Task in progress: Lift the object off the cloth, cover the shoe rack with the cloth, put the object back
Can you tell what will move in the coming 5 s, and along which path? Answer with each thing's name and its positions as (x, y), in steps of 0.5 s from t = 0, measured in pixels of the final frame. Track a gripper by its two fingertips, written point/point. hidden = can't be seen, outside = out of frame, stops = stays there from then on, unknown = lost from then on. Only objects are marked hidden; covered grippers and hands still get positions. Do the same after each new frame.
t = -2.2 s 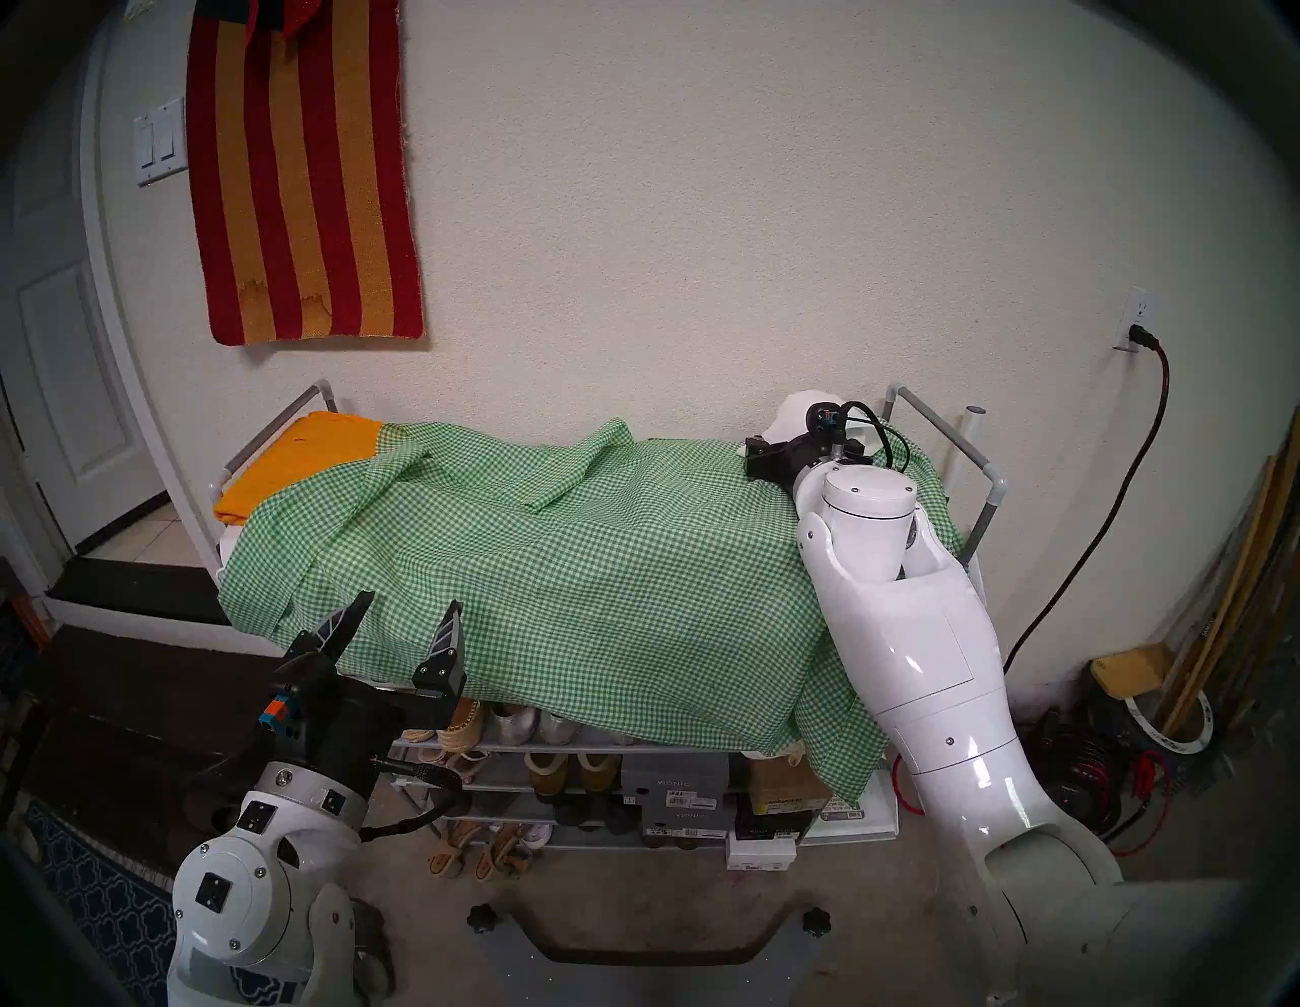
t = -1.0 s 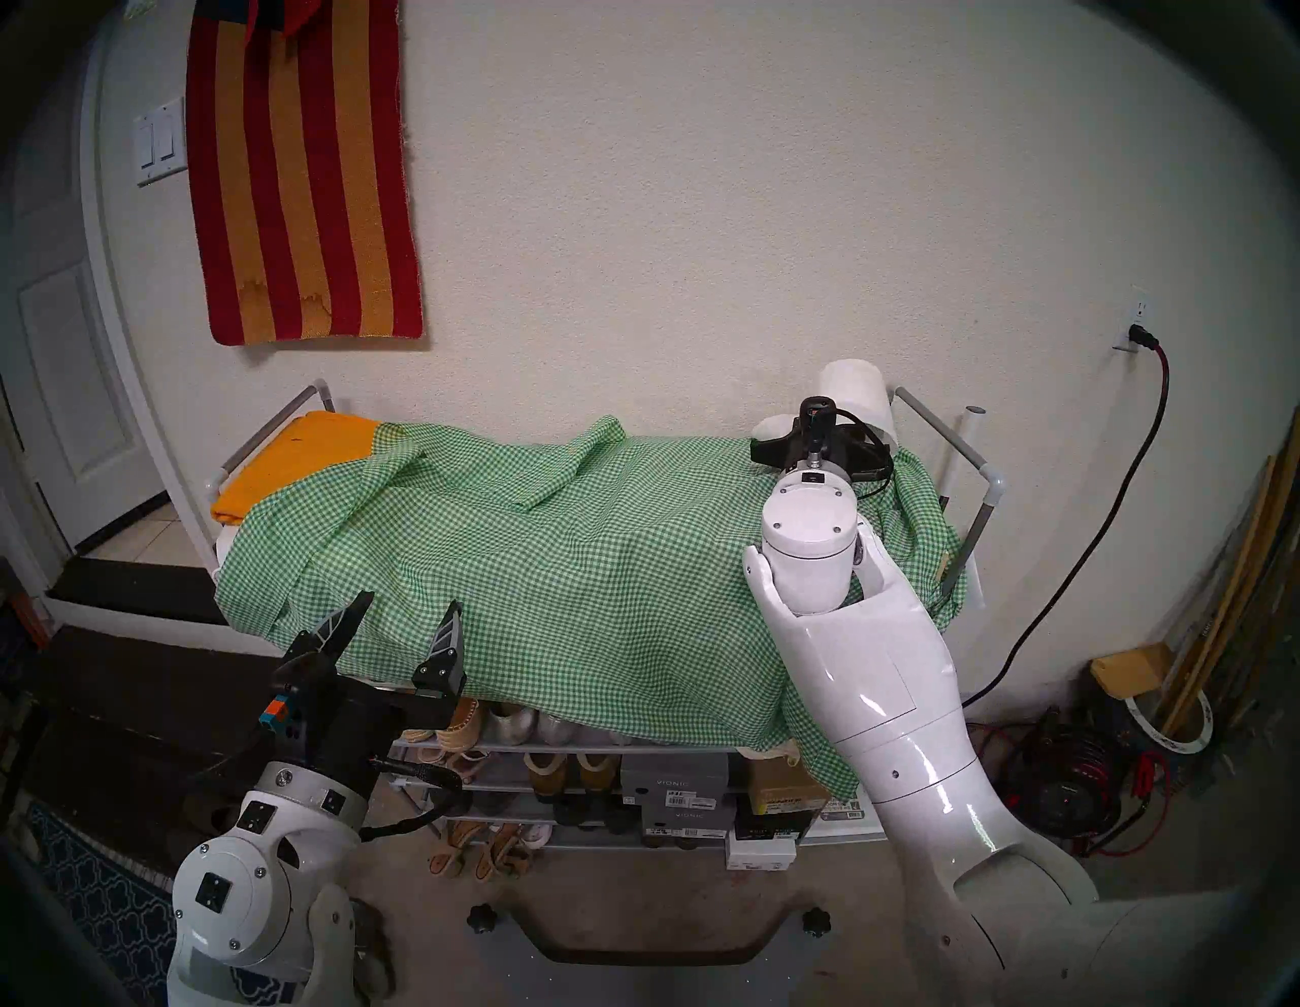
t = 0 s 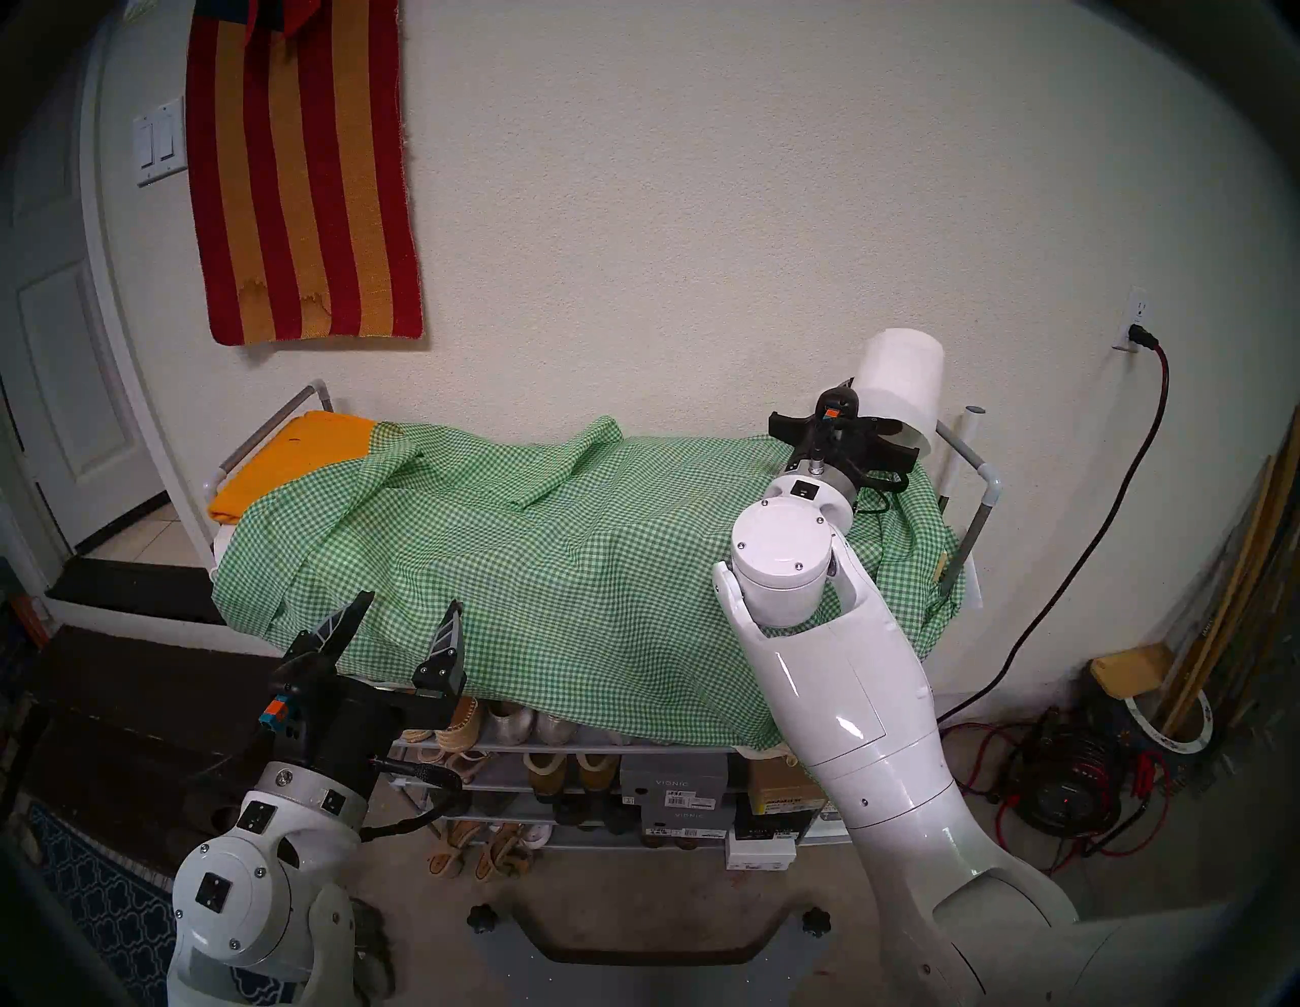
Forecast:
white toilet paper roll: (898, 388) (915, 361) (934, 322) (983, 305) (1082, 306) (1181, 308) (1250, 335) (1286, 384) hidden hidden hidden
right gripper: (849, 382)/(894, 408) (862, 354)/(911, 385) (880, 314)/(929, 351) (929, 296)/(977, 333) (1032, 296)/(1079, 335) (1135, 296)/(1182, 336) (1214, 320)/(1257, 359) (1266, 368)/(1295, 406) (1293, 414)/(1299, 449) (1299, 429)/(1299, 463) (1299, 435)/(1299, 469)

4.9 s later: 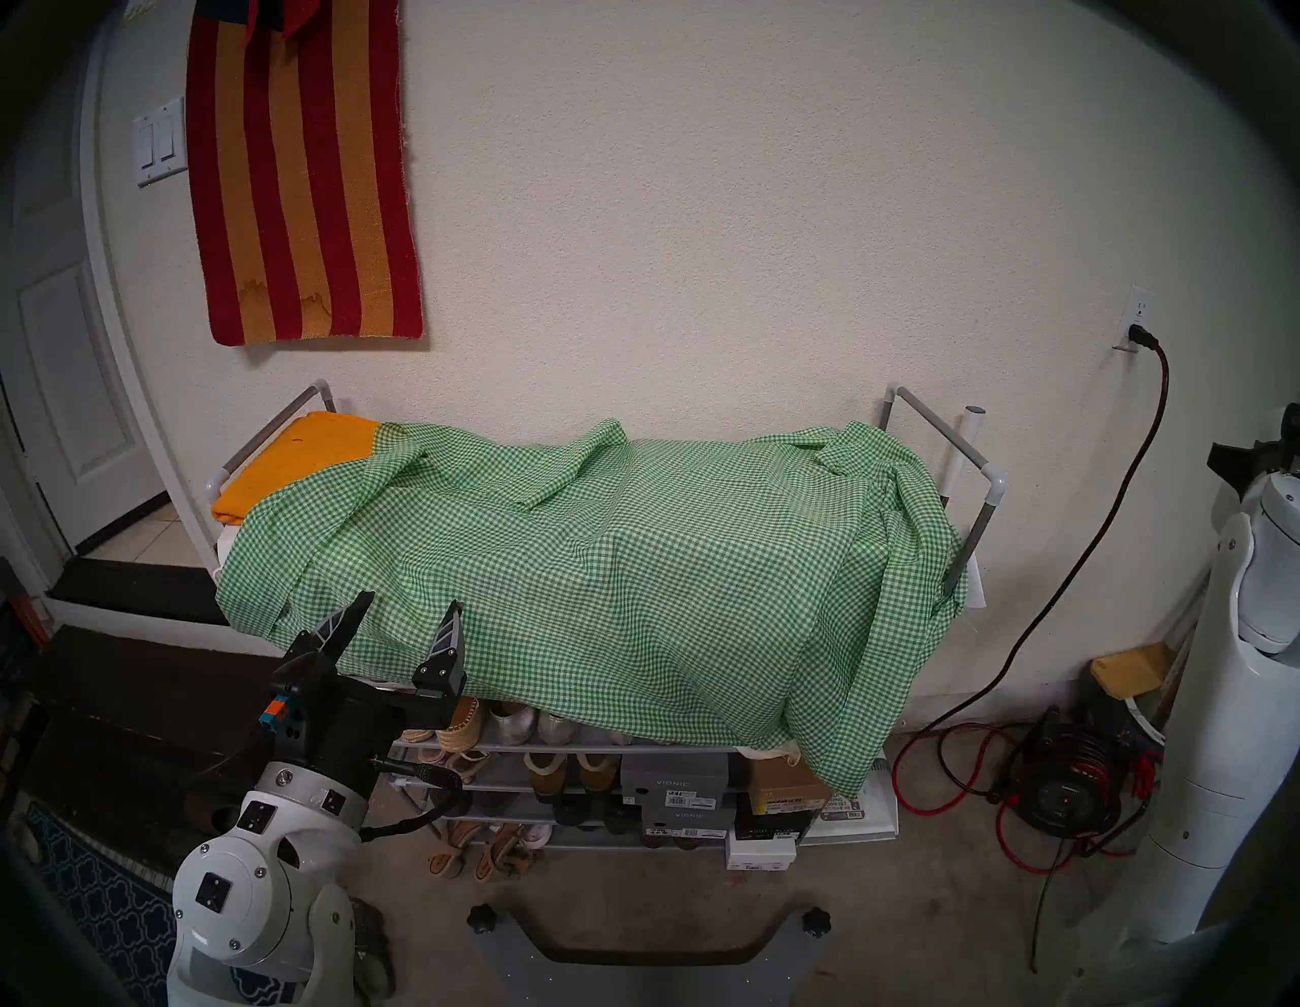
left gripper: (368, 593)/(455, 603) (368, 593)/(455, 603) (232, 479)/(333, 491) (218, 421)/(313, 448) (204, 363)/(292, 405) (191, 305)/(272, 361) (260, 332)/(324, 392) (323, 365)/(371, 424) (354, 413)/(390, 460) (368, 433)/(402, 474) (374, 438)/(404, 471)

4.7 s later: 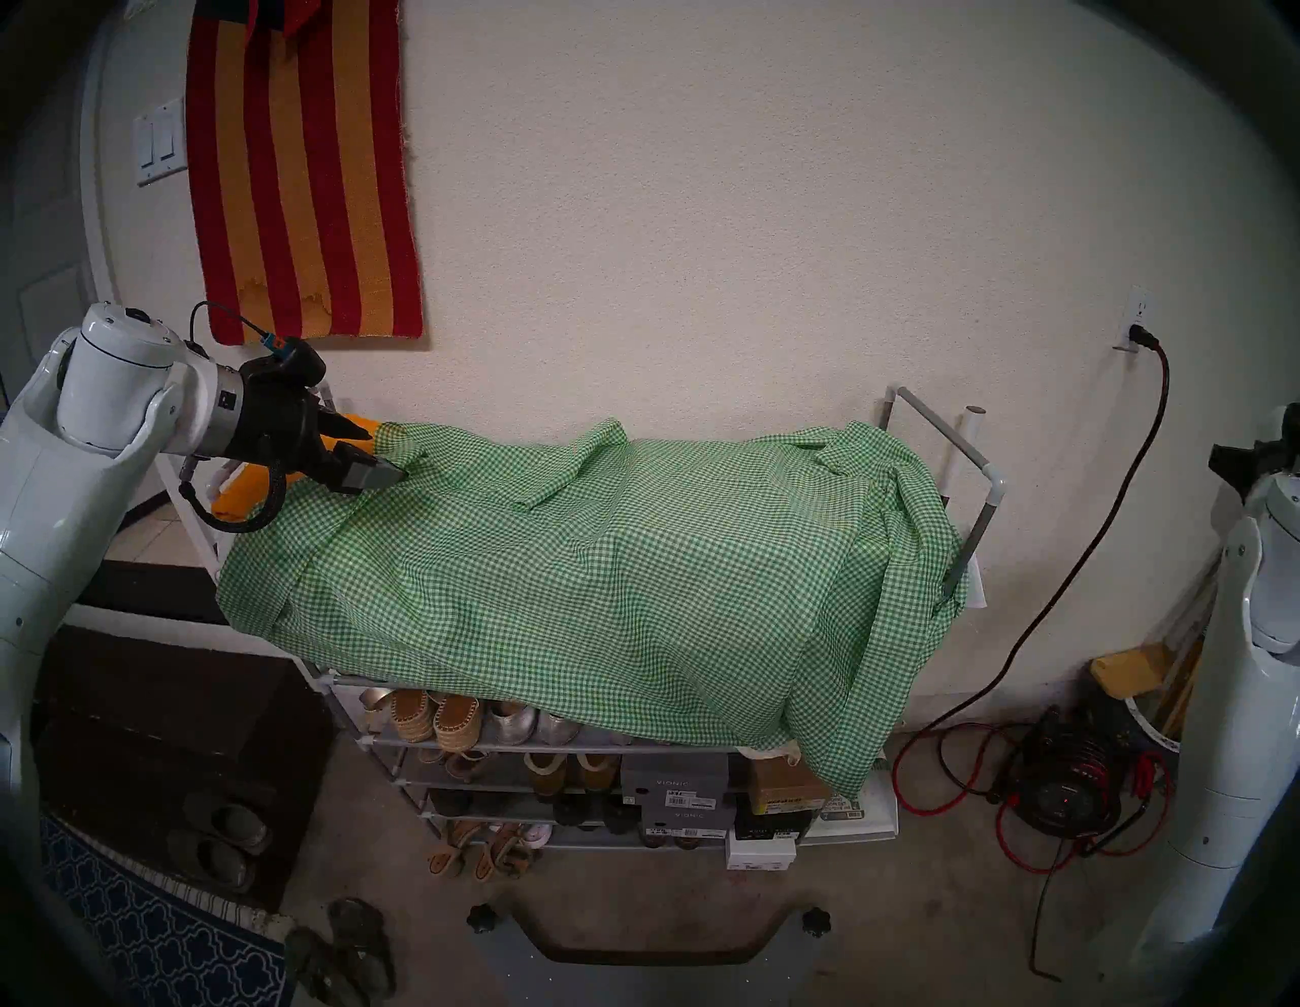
green checkered cloth: (601, 579) (601, 579) (601, 577) (599, 568) (591, 550) (593, 559) (600, 566) (624, 585) (640, 597) (637, 622) (612, 655)
left gripper: (372, 435)/(406, 475) (376, 440)/(402, 468) (390, 436)/(395, 444) (402, 361)/(402, 369) (388, 284)/(386, 294) (396, 345)/(394, 355) (420, 387)/(416, 398) (494, 521)/(490, 534) (528, 674)/(522, 688) (515, 837)/(507, 849) (448, 950)/(440, 961)

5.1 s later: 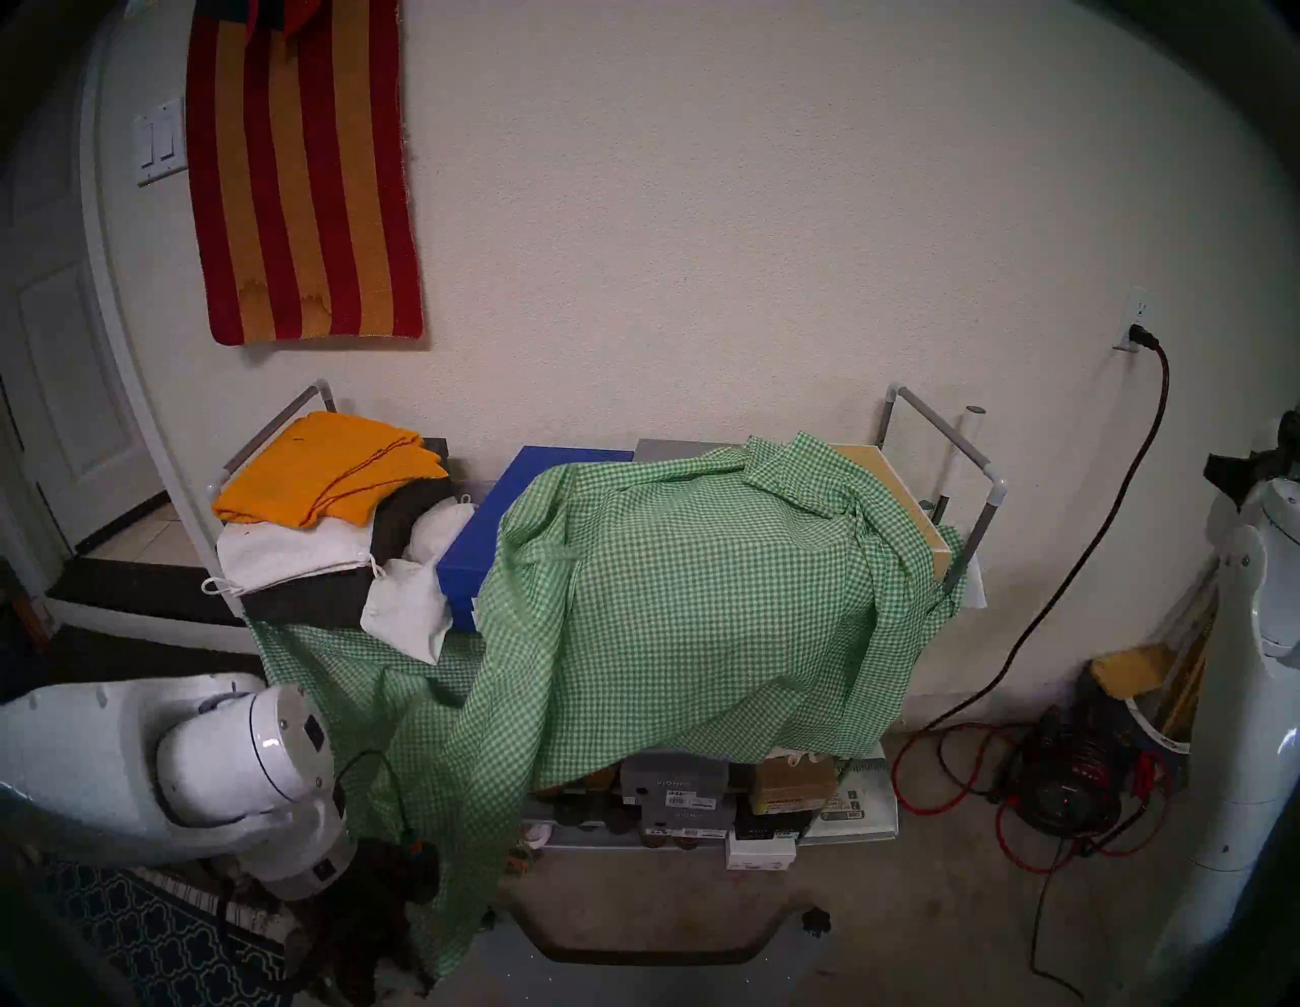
green checkered cloth: (605, 664) (555, 753) (573, 797) (584, 795) (592, 785) (600, 775) stops
left gripper: (431, 981)/(422, 991) (348, 1004)/(338, 1005) (351, 1006)/(318, 1006) (336, 972)/(333, 1006) (333, 824)/(330, 884) (342, 769)/(357, 823) (298, 728)/(305, 767) (238, 688)/(243, 719) (153, 619)/(147, 645) (81, 562)/(88, 595) (63, 554)/(75, 588)
right gripper: (1298, 441)/(1299, 475) (1298, 441)/(1299, 475) (1299, 437)/(1299, 472) (1299, 435)/(1299, 469) (1299, 435)/(1299, 469) (1298, 435)/(1299, 469) (1298, 435)/(1299, 469) (1298, 435)/(1299, 469) (1297, 435)/(1299, 469) (1271, 428)/(1287, 449) (1177, 406)/(1220, 400)

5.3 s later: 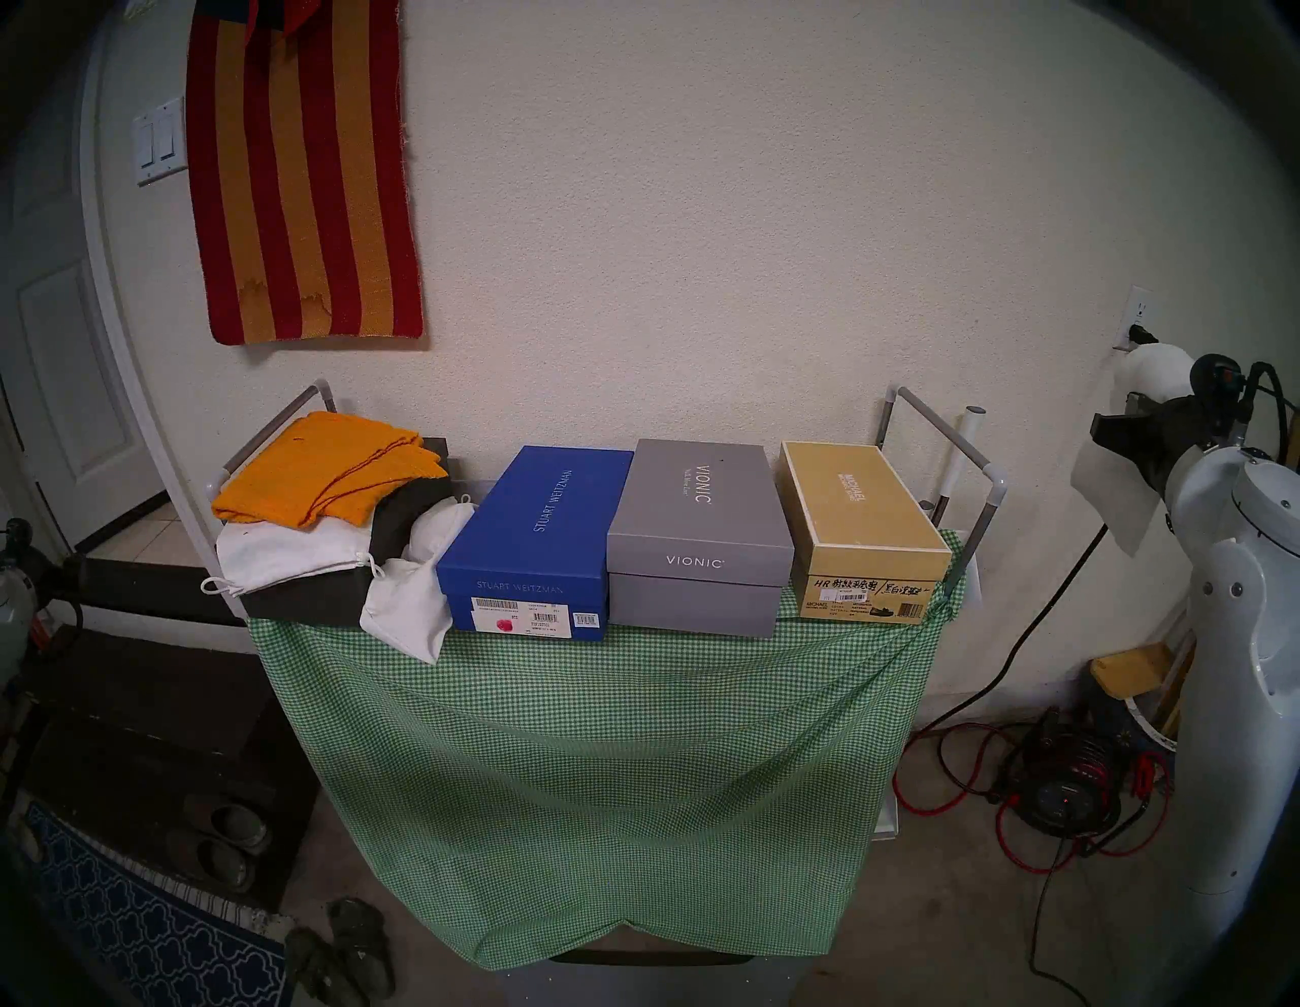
white toilet paper roll: (1156, 398) (1117, 384) (1020, 376) (956, 388) (913, 411) (887, 422) (871, 432) (863, 446) (867, 449) stops
left gripper: (59, 554)/(73, 589) (59, 552)/(77, 583) (59, 552)/(80, 570) (52, 552)/(78, 557) (39, 551)/(71, 545) (24, 551)/(64, 540) (11, 552)/(57, 542) (6, 554)/(55, 549) stops
right gripper: (1127, 396)/(1172, 390) (1089, 380)/(1135, 374) (987, 374)/(1035, 368) (921, 387)/(968, 379) (878, 412)/(924, 401) (854, 423)/(898, 413) (842, 432)/(884, 424) (836, 446)/(877, 438) (839, 449)/(880, 441) (836, 449)/(883, 439) (840, 445)/(891, 438)

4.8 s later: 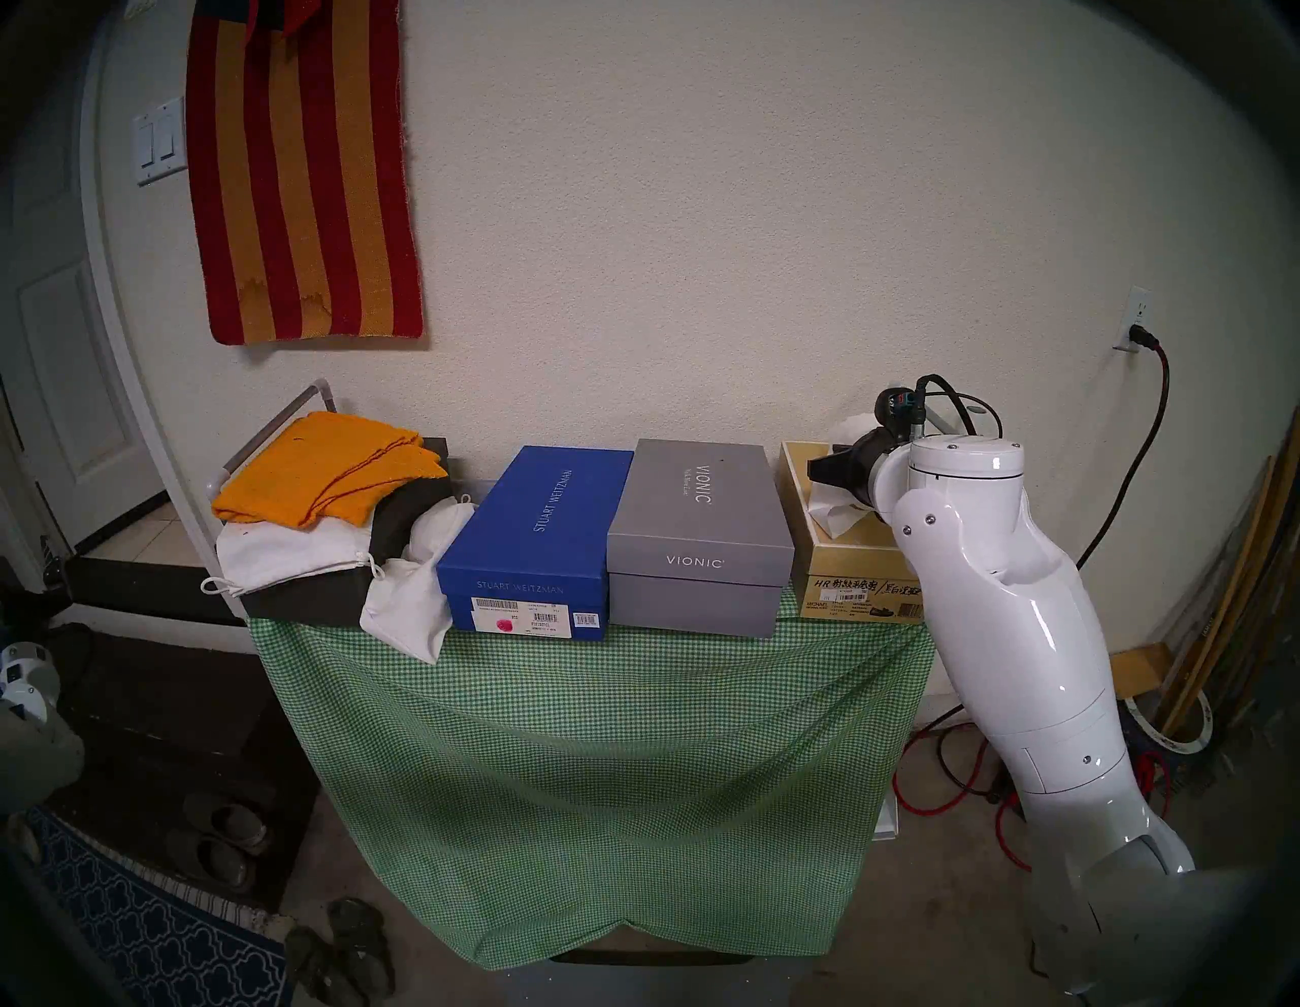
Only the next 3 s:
white toilet paper roll: (869, 451) (882, 449) (894, 448) (906, 447) (910, 448) (910, 456) (904, 469)
right gripper: (835, 449)/(886, 439) (847, 441)/(900, 437) (859, 432)/(914, 436) (871, 424)/(928, 435) (891, 421)/(948, 430) (947, 402)/(998, 413) (995, 380)/(1038, 396)

